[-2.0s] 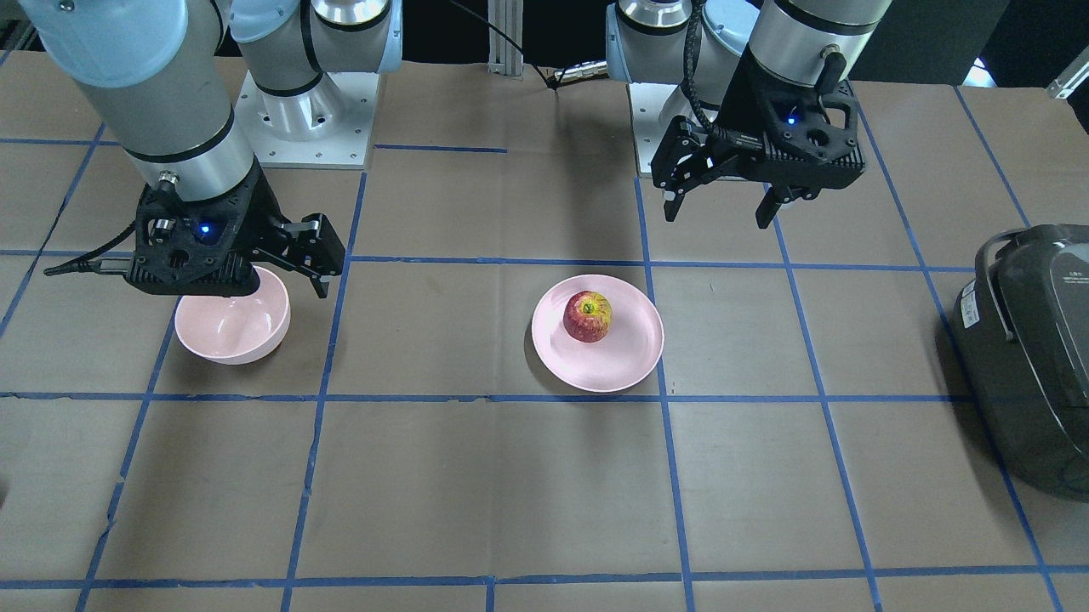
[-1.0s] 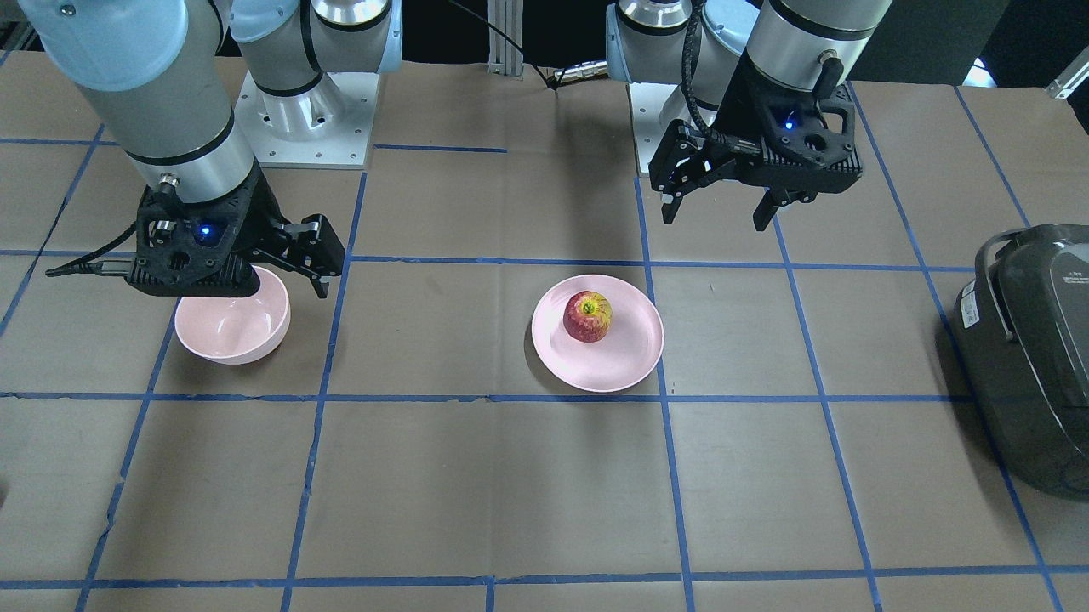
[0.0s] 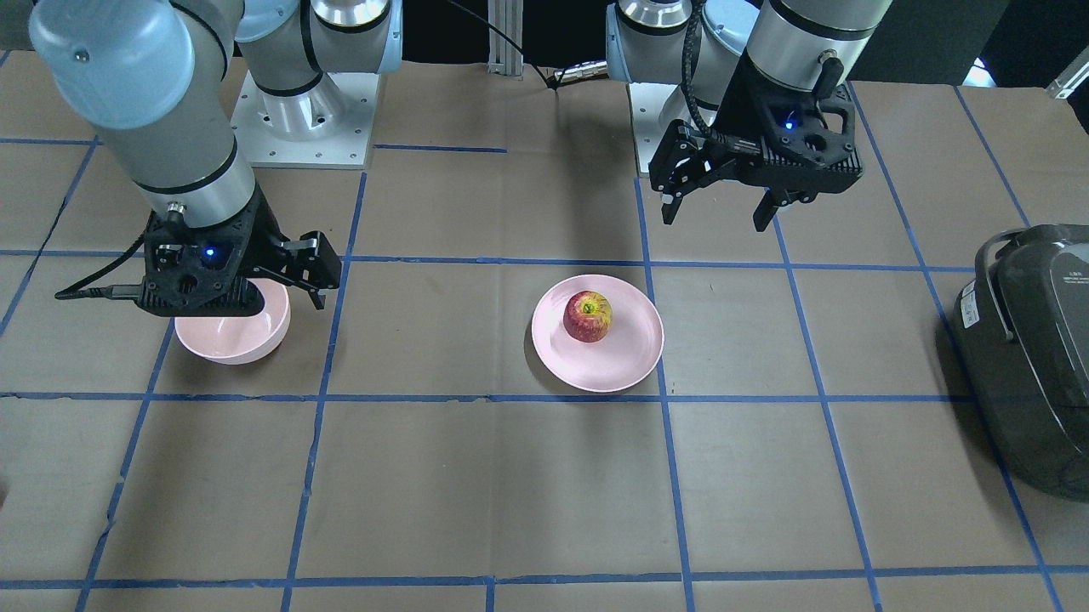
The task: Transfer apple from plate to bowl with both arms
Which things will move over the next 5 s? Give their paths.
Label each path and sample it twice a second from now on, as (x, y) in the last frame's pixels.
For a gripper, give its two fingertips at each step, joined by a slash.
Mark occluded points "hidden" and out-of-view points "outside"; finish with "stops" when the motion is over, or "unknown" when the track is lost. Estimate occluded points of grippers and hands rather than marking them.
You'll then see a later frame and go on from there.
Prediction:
pink bowl: (233, 315) (233, 315) (233, 315) (233, 315) (233, 315) (245, 319) (260, 324) (276, 330) (344, 338) (366, 337) (387, 335)
robot's left gripper: (753, 225)/(670, 219) (753, 226)/(670, 219) (735, 223)/(657, 216) (705, 252)/(636, 247) (671, 282)/(608, 277) (636, 307)/(575, 303) (626, 319)/(567, 315) (616, 326)/(562, 320) (609, 331)/(566, 325) stops
robot's right gripper: (312, 309)/(229, 308) (261, 335)/(187, 334) (250, 335)/(178, 335) (250, 335)/(180, 333) (212, 331)/(145, 330) (214, 328)/(156, 328) (218, 321)/(178, 321) (204, 322)/(201, 322) (297, 334)/(294, 334) (341, 329)/(339, 328) (359, 332)/(335, 327)

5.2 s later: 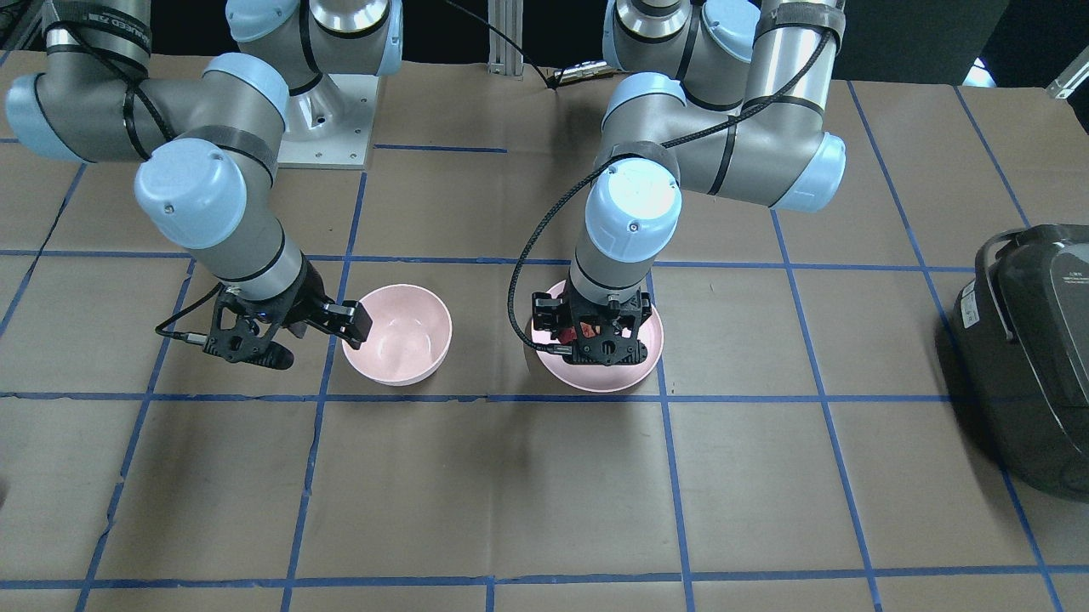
red-yellow apple: (585, 321) (515, 317) (445, 313) (418, 318) (400, 324) stops
robot's left gripper: (604, 332)/(556, 332) (551, 322)/(503, 326) (446, 318)/(395, 322) (413, 320)/(364, 322) (428, 325)/(373, 324) (445, 324)/(377, 321) (605, 246)/(526, 242) (700, 214)/(619, 215) (718, 217)/(636, 221) stops
robot's right gripper: (355, 341)/(309, 332) (279, 336)/(202, 320) (238, 319)/(155, 307) (224, 306)/(139, 292) (214, 305)/(130, 290) (211, 305)/(127, 289) (257, 294)/(171, 285) (298, 284)/(211, 279) (303, 278)/(215, 273) (303, 271)/(215, 267) (309, 261)/(223, 256)

